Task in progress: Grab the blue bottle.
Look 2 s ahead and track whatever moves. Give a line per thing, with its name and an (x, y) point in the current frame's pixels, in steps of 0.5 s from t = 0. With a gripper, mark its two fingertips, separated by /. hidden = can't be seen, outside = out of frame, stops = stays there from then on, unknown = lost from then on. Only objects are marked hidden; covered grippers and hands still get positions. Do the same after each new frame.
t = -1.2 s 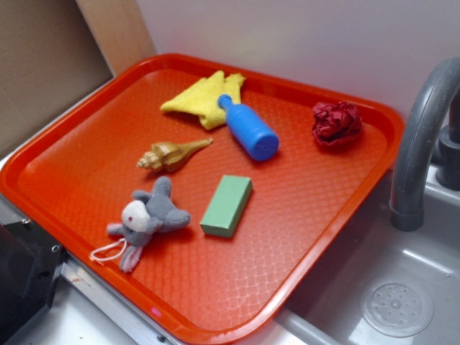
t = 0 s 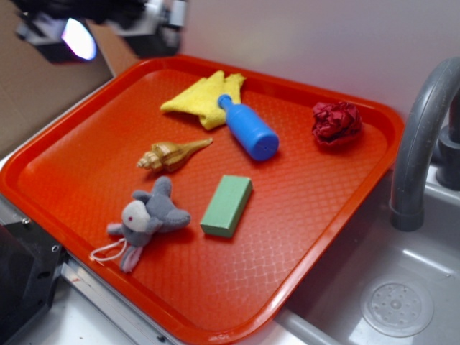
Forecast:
blue bottle: (249, 129) (248, 130) (247, 131) (241, 133) (193, 78)
black gripper: (88, 61)/(139, 58) (151, 100)/(200, 90) (214, 139)/(260, 122) (227, 153)/(266, 142) (181, 88)/(213, 93)

